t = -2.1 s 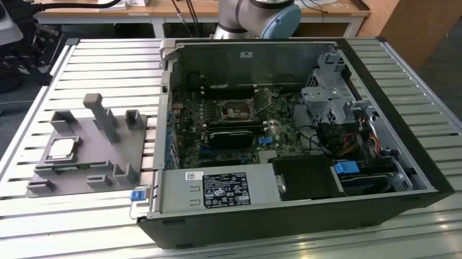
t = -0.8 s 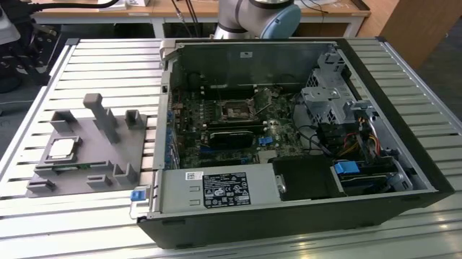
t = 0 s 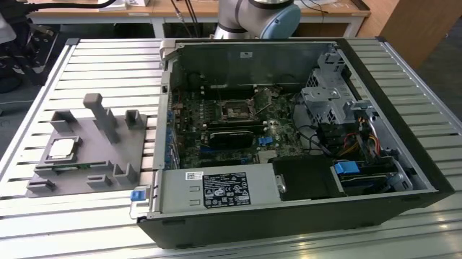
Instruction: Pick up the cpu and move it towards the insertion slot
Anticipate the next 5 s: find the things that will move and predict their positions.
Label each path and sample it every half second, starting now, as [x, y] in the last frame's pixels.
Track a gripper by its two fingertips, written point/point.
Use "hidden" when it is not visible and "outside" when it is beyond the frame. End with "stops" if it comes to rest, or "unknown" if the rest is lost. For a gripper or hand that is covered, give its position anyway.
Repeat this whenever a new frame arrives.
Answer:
gripper: [40, 81]/[40, 81] [39, 81]/[38, 81] [38, 81]/[38, 81] [37, 81]/[37, 81] [36, 81]/[36, 81] [34, 81]/[34, 82] [32, 82]/[31, 82] [30, 82]/[30, 82] stops

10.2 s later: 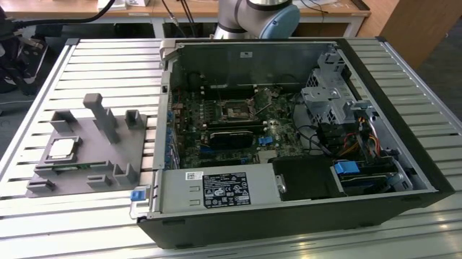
gripper: [32, 91]/[31, 91] [32, 92]/[32, 92] [33, 92]/[32, 92] [33, 93]/[33, 93] [33, 93]/[33, 93] [33, 94]/[33, 94] [34, 95]/[34, 95] [34, 96]/[34, 96] [35, 98]/[34, 98] [39, 99]/[31, 99] [44, 100]/[26, 101]

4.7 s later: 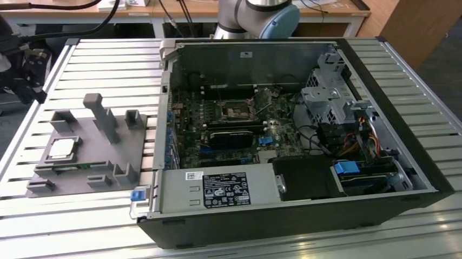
gripper: [41, 99]/[29, 100] [46, 100]/[24, 101] [47, 101]/[24, 103] [47, 103]/[25, 104] [48, 104]/[26, 106] [49, 106]/[27, 107] [50, 107]/[27, 108] stops

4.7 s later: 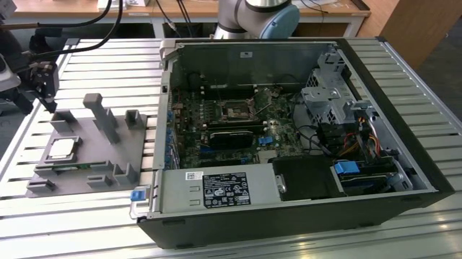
gripper: [52, 109]/[29, 110] [52, 109]/[30, 111] [52, 110]/[30, 111] [53, 111]/[31, 112] [54, 112]/[32, 113] [54, 112]/[32, 114] [55, 114]/[33, 116] [55, 116]/[34, 118] [56, 118]/[35, 119] [57, 119]/[35, 120] [62, 118]/[30, 121]

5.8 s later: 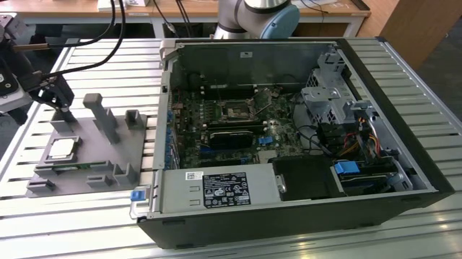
gripper: [66, 118]/[25, 120] [67, 119]/[26, 122] [67, 120]/[27, 123] [68, 121]/[28, 123] [68, 122]/[29, 124] [69, 123]/[30, 125] [70, 124]/[31, 127] [71, 127]/[33, 129] [72, 128]/[34, 130] [73, 130]/[36, 131] [74, 133]/[37, 134]

